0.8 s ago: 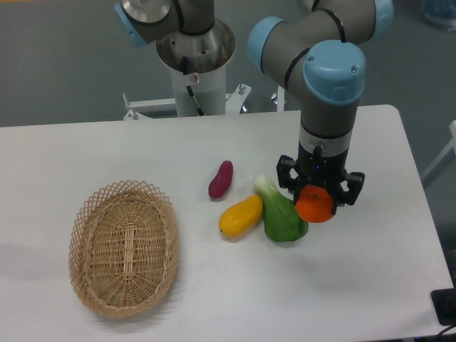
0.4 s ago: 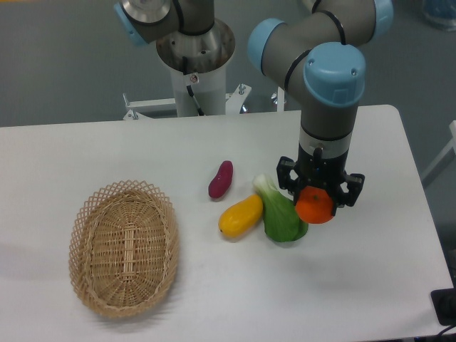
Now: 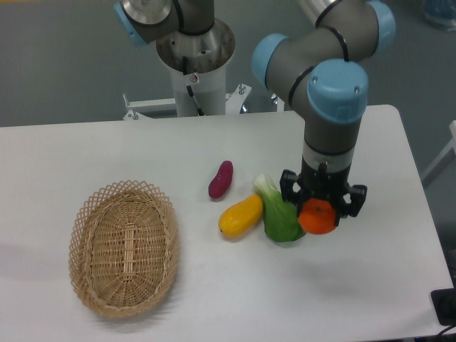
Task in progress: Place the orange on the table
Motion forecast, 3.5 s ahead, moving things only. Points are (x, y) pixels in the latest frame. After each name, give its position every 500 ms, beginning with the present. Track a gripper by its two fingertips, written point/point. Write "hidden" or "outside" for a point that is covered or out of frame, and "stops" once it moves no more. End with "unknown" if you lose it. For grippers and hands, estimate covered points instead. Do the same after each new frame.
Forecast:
orange: (318, 216) (298, 269) (276, 278) (259, 284) (255, 284) stops
gripper: (331, 220)/(304, 213) (312, 270)/(286, 268) (282, 284)/(257, 284) (270, 285)/(246, 284) (268, 284)/(243, 283) (275, 283)/(237, 282) (299, 283)/(254, 278) (346, 223)/(298, 209)

